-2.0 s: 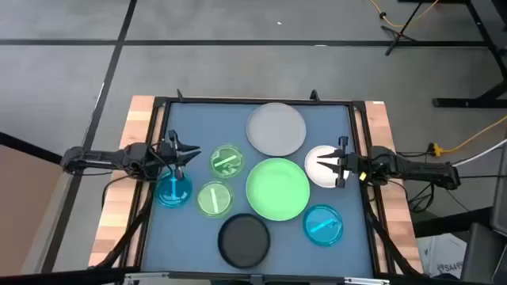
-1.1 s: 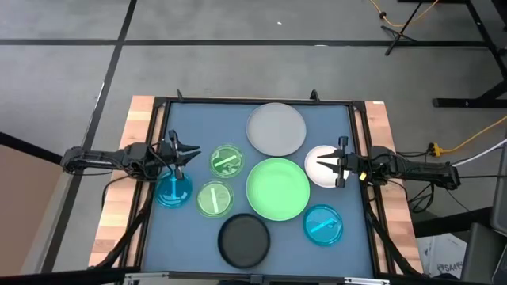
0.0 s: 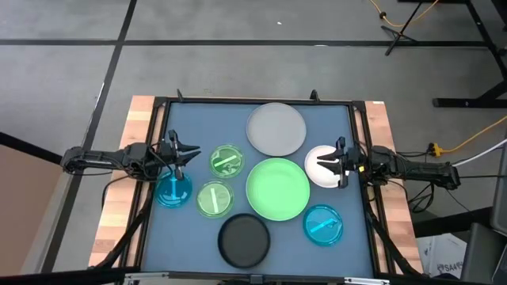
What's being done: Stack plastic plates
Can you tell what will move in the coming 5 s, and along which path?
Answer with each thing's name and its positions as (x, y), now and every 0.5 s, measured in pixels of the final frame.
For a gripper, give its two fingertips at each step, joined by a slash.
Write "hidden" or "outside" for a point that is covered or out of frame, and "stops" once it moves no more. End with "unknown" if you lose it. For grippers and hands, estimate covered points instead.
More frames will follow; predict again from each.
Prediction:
robot's right gripper: (318, 162)/(317, 159) (319, 158)/(319, 154) (323, 153)/(322, 146) (319, 146)/(319, 139) (301, 149)/(305, 142) (291, 156)/(296, 150) (289, 162)/(294, 156) (290, 169)/(295, 163) (290, 168)/(293, 165) stops

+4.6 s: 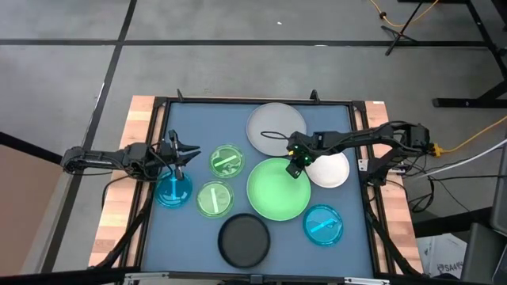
large green plate: (279, 189) (274, 186) (269, 183) (270, 168) (273, 150) (275, 131) (276, 127) stops
robot's right gripper: (290, 168)/(292, 165) (290, 168)/(291, 168) (281, 160)/(281, 160) (281, 125)/(281, 125) (296, 102)/(296, 102) (294, 111)/(294, 111) (295, 111)/(295, 111) (295, 111)/(297, 110) (297, 110)/(299, 108) (299, 110)/(302, 109) (302, 104)/(305, 103)

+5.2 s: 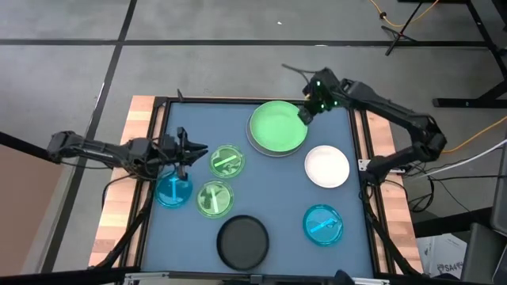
black plate: (243, 241) (243, 241) (243, 241) (243, 241) (243, 241) (243, 241) (243, 241) (242, 242) (244, 237) (253, 216) (263, 185)
robot's left gripper: (209, 148)/(209, 151) (239, 158)/(239, 161) (251, 188)/(252, 192) (246, 209)/(247, 212) (238, 214)/(238, 217) (236, 213)/(236, 217) (235, 217)/(236, 220) (236, 218)/(236, 219) (238, 214)/(238, 215) (247, 196)/(248, 197) (255, 160)/(255, 160)
robot's right gripper: (301, 112)/(303, 109) (305, 140)/(307, 137) (311, 151)/(312, 148) stops

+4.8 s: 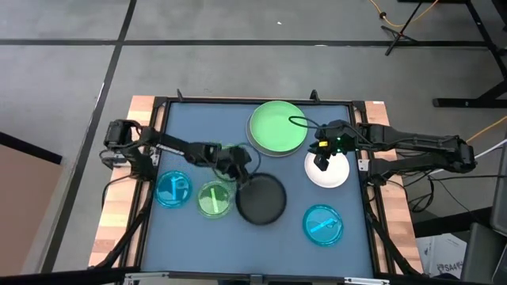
black plate: (261, 199) (266, 166) (271, 133) (275, 108) (275, 119) (280, 122) (277, 124) stops
robot's left gripper: (253, 176)/(253, 176) (257, 139)/(257, 139) (259, 108)/(259, 108) (256, 100)/(257, 100) (258, 111)/(258, 111) (262, 113)/(262, 113) (260, 115)/(261, 115) (260, 115)/(262, 115) (261, 114)/(263, 115) (263, 112)/(264, 113) (260, 123)/(261, 125)

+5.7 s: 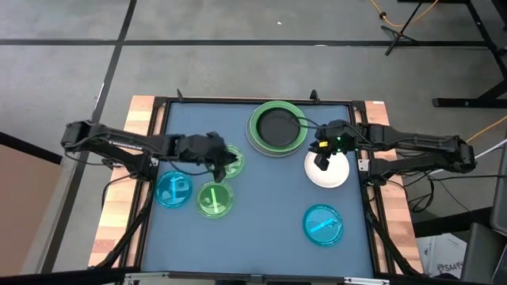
small white plate: (327, 166) (327, 166) (327, 166) (327, 166) (327, 166) (327, 166) (325, 168) (322, 170) (323, 171) (324, 169) (314, 158)
robot's right gripper: (309, 149)/(310, 146) (312, 141)/(313, 137) (314, 139)/(315, 136) (315, 148)/(315, 145) (315, 149)/(314, 146) (316, 152)/(315, 149) (315, 152)/(315, 150) (317, 153)/(317, 152) (319, 153)/(319, 153) (320, 151)/(320, 151) (318, 142)/(318, 142)

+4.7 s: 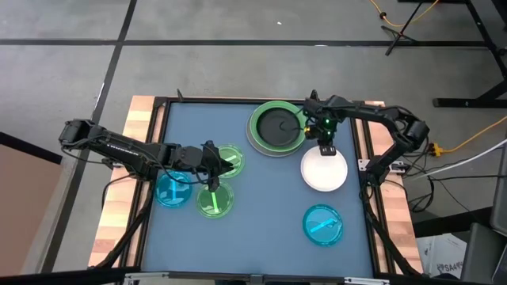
small white plate: (324, 168) (307, 151) (289, 135) (279, 122) (277, 118) (277, 123) (278, 123) (278, 124) stops
robot's left gripper: (233, 165)/(234, 168) (233, 165)/(234, 168) (233, 165)/(234, 168) (233, 165)/(234, 168) (233, 165)/(234, 168) (233, 165)/(234, 168) (233, 165)/(234, 168) (233, 165)/(234, 168) (233, 165)/(234, 168) (233, 162)/(234, 165) (232, 148)/(233, 150)
robot's right gripper: (321, 149)/(321, 149) (313, 135)/(313, 135) (297, 117)/(297, 117) (290, 103)/(290, 103) (290, 104)/(290, 104) (289, 109)/(289, 109) (290, 109)/(290, 109) (290, 109)/(290, 109) (289, 110)/(291, 108) (289, 110)/(291, 108) (285, 111)/(286, 108)

